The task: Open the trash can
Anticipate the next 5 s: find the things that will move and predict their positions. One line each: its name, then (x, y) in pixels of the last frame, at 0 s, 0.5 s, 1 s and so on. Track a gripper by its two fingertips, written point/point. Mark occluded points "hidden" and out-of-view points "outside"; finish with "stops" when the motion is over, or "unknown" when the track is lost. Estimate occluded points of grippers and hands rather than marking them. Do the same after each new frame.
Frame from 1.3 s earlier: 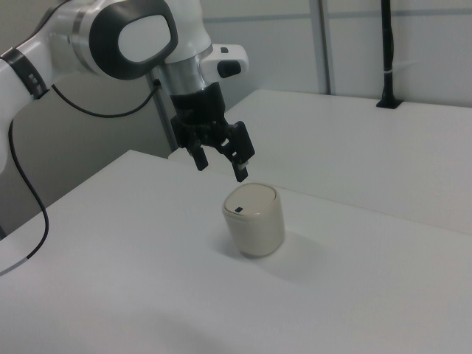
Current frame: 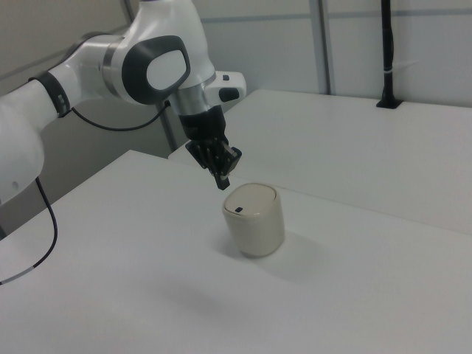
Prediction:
cream trash can lid: (251, 199) (251, 199) (251, 199) (251, 199) (251, 199) (251, 199) (251, 200) (252, 194) (254, 182) (256, 172) (256, 172)
gripper: (227, 188)/(224, 187) (230, 189)/(230, 189) (233, 200)/(233, 200) (234, 207)/(234, 207) (246, 205)/(246, 205) (243, 209)/(243, 209) (244, 209)/(243, 209) (244, 197)/(244, 197) (233, 185)/(226, 183) (223, 179)/(197, 172) (224, 176)/(188, 167)

